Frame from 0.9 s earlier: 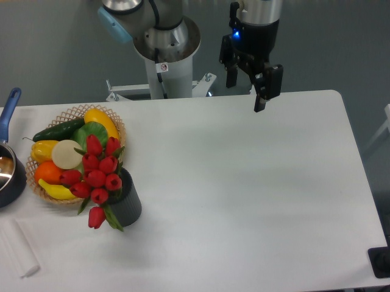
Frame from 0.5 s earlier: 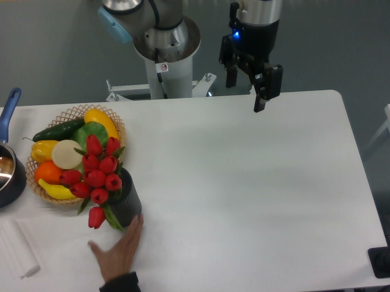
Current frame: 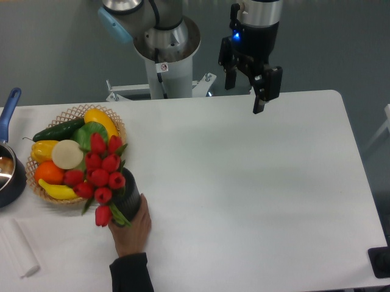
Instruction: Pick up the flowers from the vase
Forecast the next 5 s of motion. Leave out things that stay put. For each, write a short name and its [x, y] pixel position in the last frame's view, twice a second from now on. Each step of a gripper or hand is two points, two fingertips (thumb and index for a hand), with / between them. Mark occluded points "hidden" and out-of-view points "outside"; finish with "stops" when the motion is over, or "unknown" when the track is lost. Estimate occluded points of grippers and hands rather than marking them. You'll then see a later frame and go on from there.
red tulip bouquet: [101, 181] [103, 204] [101, 201] stops
dark grey ribbed vase: [116, 194] [119, 214] stops
human hand: [108, 219]/[141, 195] [114, 257]/[148, 234] outside outside outside outside outside outside outside outside outside
gripper: [255, 111]/[229, 88] [251, 116]/[222, 96] [239, 134]/[204, 116] [189, 152]/[158, 128] [175, 172]/[146, 145] [157, 194]/[134, 163] [142, 204]/[121, 171] [137, 214]/[116, 181] [131, 217]/[112, 183] [125, 217]/[106, 183] [118, 219]/[100, 184]

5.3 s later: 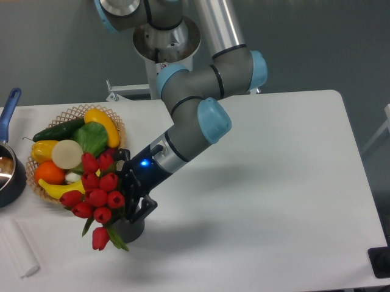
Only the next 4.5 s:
red tulip bouquet: [100, 201] [96, 199] [99, 197] [99, 188] [96, 181] [95, 177] [99, 168] [110, 148] [146, 133] [221, 135]
gripper: [113, 221]/[97, 186] [103, 217]/[91, 190] [106, 211]/[99, 197] [106, 208]/[98, 193] [100, 198]/[91, 183] [97, 199]/[87, 183] [100, 194]/[88, 177] [104, 177]/[91, 160] [125, 164]/[111, 146] [206, 167]/[188, 152]

